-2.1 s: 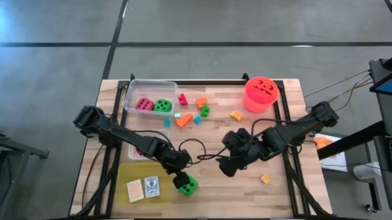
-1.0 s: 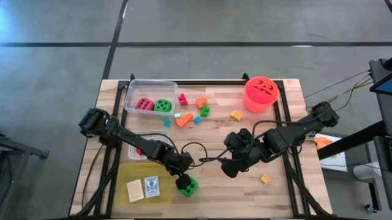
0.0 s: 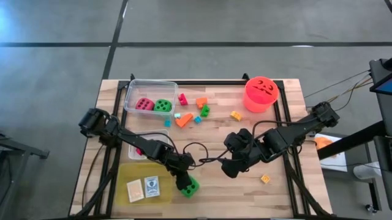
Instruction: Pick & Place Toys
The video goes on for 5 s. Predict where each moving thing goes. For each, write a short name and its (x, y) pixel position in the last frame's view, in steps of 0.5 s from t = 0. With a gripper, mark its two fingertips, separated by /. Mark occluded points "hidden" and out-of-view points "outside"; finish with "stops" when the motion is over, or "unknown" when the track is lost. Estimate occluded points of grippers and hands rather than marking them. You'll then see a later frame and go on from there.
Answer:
green foam die: (189, 186) (190, 185) (191, 165) (191, 154) (189, 145) (188, 137) (193, 136) (199, 136) (206, 136) stops
robot's left gripper: (186, 180)/(187, 182) (188, 179)/(188, 181) (188, 157)/(189, 158) (183, 127)/(183, 127) (172, 115)/(173, 115) (172, 115)/(172, 115) (178, 119)/(178, 120) (191, 127)/(196, 131) (197, 133)/(205, 138) (194, 136)/(203, 138) (194, 134)/(204, 135)
robot's right gripper: (219, 159)/(227, 145) (220, 159)/(228, 144) (224, 156)/(231, 140) (228, 152)/(234, 134) (230, 146)/(236, 129) (230, 143)/(237, 125) (230, 142)/(237, 125) (230, 142)/(237, 125) (230, 142)/(238, 125) (228, 137)/(237, 122) (226, 132)/(236, 119)

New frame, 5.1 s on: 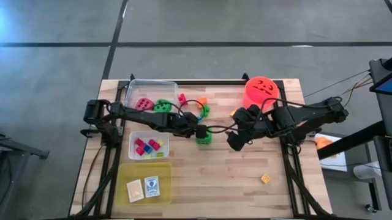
green foam die: (204, 135) (205, 135) (207, 135) (209, 135) (209, 133) (209, 131) (204, 126) (188, 114) (168, 103) (158, 96) (158, 96)
robot's left gripper: (195, 134)/(205, 135) (198, 136)/(208, 136) (199, 134)/(208, 135) (206, 138)/(207, 138) (208, 138)/(208, 138) (207, 133)/(207, 133) (198, 124)/(198, 124) (181, 112)/(181, 112) (159, 101)/(159, 101) (150, 95)/(150, 95) (154, 97)/(154, 97)
robot's right gripper: (226, 132)/(236, 119) (226, 133)/(236, 119) (227, 134)/(235, 120) (227, 134)/(235, 120) (227, 134)/(236, 120) (232, 133)/(242, 119) (238, 133)/(249, 122) (236, 136)/(246, 125) stops

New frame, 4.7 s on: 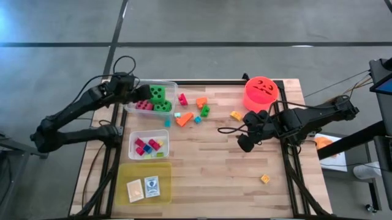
green foam die: (156, 94) (160, 97) (162, 99) (162, 100) (163, 100) (163, 100) (162, 99) (159, 99) stops
robot's left gripper: (150, 94)/(150, 94) (156, 98)/(156, 98) (156, 97)/(156, 97) (156, 98)/(156, 98) (153, 99)/(158, 98) (151, 100)/(160, 98) (148, 98)/(157, 96) (146, 99)/(155, 97) (153, 105)/(160, 106) (159, 118)/(163, 120) (160, 118)/(164, 121)
robot's right gripper: (236, 137)/(246, 125) (236, 137)/(246, 125) (236, 137)/(245, 125) (236, 138)/(245, 125) (236, 138)/(245, 125) (236, 138)/(245, 126) (236, 138)/(245, 126) (236, 138)/(245, 126) (235, 133)/(244, 121) (246, 144)/(253, 131) (267, 178)/(263, 161)

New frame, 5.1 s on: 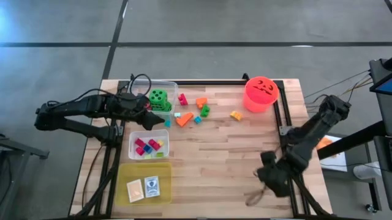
robot's left gripper: (160, 118)/(164, 121) (161, 118)/(164, 121) (160, 118)/(164, 121) (160, 118)/(164, 121) (161, 122)/(166, 123) (178, 112)/(178, 113) (186, 115)/(188, 115) (191, 118)/(193, 118) (193, 123)/(196, 122) stops
robot's right gripper: (270, 186)/(264, 169) (269, 188)/(262, 172) (267, 186)/(259, 171) (267, 184)/(262, 175) (262, 180)/(260, 175) (243, 154)/(243, 149) (215, 129)/(217, 124) (199, 128)/(200, 123) (193, 123)/(194, 118) stops

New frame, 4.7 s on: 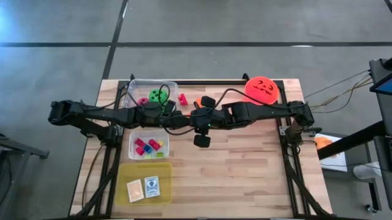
robot's left gripper: (194, 123)/(197, 123) (195, 123)/(196, 123) (194, 124)/(195, 124) (168, 130)/(170, 131) (147, 140)/(150, 141) (148, 142)/(151, 143) (149, 139)/(152, 141) (150, 139)/(152, 141) (147, 141)/(155, 147) (151, 142)/(161, 149) (170, 138)/(180, 143)
robot's right gripper: (191, 124)/(192, 118) (191, 125)/(193, 117) (191, 129)/(194, 114) (208, 133)/(211, 117) (213, 135)/(216, 120) (213, 135)/(217, 120) (213, 135)/(216, 120) (213, 135)/(217, 120) (213, 135)/(217, 120) (215, 135)/(218, 120) (220, 138)/(223, 123)

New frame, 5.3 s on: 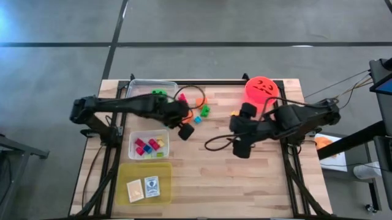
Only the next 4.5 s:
green foam die: (158, 99) (158, 99) (158, 99) (158, 99) (158, 100) (151, 99) (146, 90) stops
large clear plastic container: (151, 98) (151, 98) (151, 98) (151, 98) (150, 99) (145, 96) (140, 94) stops
pink foam die: hidden hidden (144, 106) (143, 106) (143, 106) (135, 100) (133, 93) stops
green foam die: hidden hidden (162, 108) (162, 108) (161, 109) (152, 109) (148, 106) (147, 105) (147, 105) hidden
robot's left gripper: (181, 123)/(191, 131) (184, 108)/(190, 120) (187, 107)/(190, 120) (184, 105)/(187, 117) (185, 108)/(187, 120) (184, 113)/(189, 124) (185, 111)/(191, 122) (184, 111)/(189, 122) (183, 117)/(187, 128) (186, 123)/(188, 135)

